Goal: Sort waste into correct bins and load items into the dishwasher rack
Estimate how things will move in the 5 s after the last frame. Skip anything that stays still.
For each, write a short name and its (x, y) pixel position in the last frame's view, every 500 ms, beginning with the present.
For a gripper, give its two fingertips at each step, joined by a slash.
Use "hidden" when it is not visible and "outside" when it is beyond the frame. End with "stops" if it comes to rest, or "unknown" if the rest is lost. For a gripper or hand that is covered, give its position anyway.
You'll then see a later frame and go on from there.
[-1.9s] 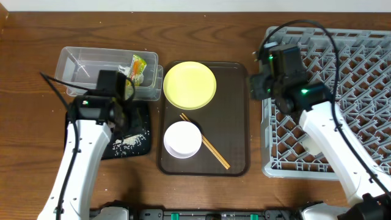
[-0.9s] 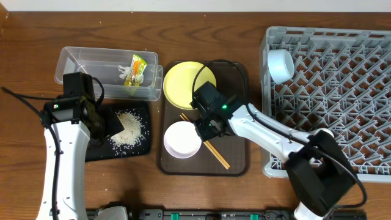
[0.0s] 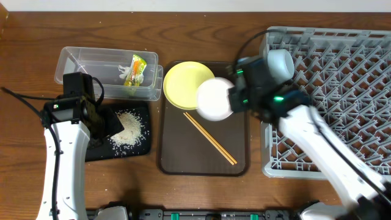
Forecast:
pink bowl: (216, 99) (302, 54) (359, 40) (349, 56) (335, 61) (321, 66) stops
robot's right gripper: (238, 90)/(238, 90) (341, 43)/(341, 43) (376, 41)/(376, 41) (356, 51)/(356, 51) (342, 53)/(344, 53) (316, 63)/(330, 60) (297, 65)/(324, 60) (231, 113)/(248, 102) (220, 139)/(229, 130) (217, 144)/(227, 136) (220, 145)/(230, 137)

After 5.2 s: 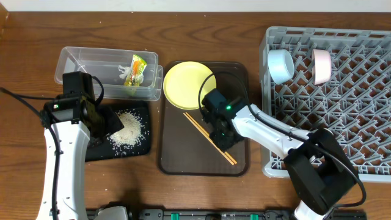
wooden chopstick: (211, 137) (212, 138) (218, 139) (229, 127) (263, 109) (280, 110) (275, 123) stops
robot's right gripper: (221, 146)/(230, 138) (222, 151)/(230, 145) (230, 152)/(230, 152) (236, 148)/(236, 148) (271, 123)/(271, 123) (283, 138)/(283, 138) (276, 136)/(287, 136) (260, 111)/(276, 110) (211, 133)/(226, 125) (208, 150)/(220, 142) (217, 150)/(217, 150)

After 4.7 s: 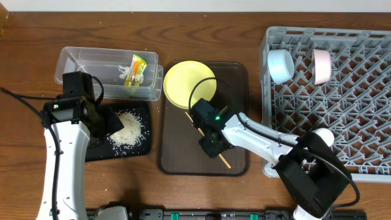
wooden chopstick: (208, 140) (214, 146) (244, 111) (287, 112) (282, 118) (278, 125) stops
yellow plate: (189, 85) (189, 85) (189, 85) (189, 85) (189, 85) (189, 85) (189, 85) (191, 93) (214, 94) (251, 89) (303, 90)
robot's right gripper: (211, 150)/(218, 145) (221, 155)/(221, 155) (253, 122)/(253, 122) (287, 125)/(287, 125) (279, 125)/(289, 125) (253, 90)/(269, 89) (213, 81)/(228, 78) (216, 91)/(220, 91) (227, 89)/(227, 89) (285, 79)/(285, 79) (348, 81)/(348, 81)

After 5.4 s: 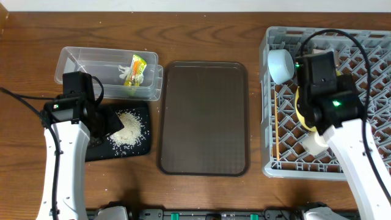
yellow plate: (318, 100) (307, 103) stops
robot's left gripper: (99, 137)/(116, 126) (100, 137)/(118, 125) (121, 124)/(143, 118) (120, 141)/(146, 139) (105, 145)/(137, 145) stops
robot's right gripper: (344, 85)/(344, 85) (312, 90)/(329, 88) (288, 92)/(323, 92) (284, 112)/(320, 113) (286, 142)/(321, 143) (286, 153)/(320, 155) (286, 153)/(320, 155) (286, 153)/(320, 155) (289, 150)/(324, 151) (288, 127)/(325, 122) (280, 127)/(315, 122)

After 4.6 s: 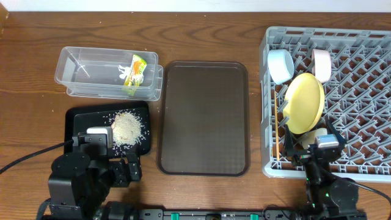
robot's left gripper: (103, 147)/(138, 146) (103, 147)/(138, 146) (103, 147)/(138, 146) (103, 149)/(138, 148) (106, 143)/(139, 141) (112, 126)/(142, 125) stops
robot's right gripper: (286, 125)/(324, 120) (280, 127)/(315, 122) stops

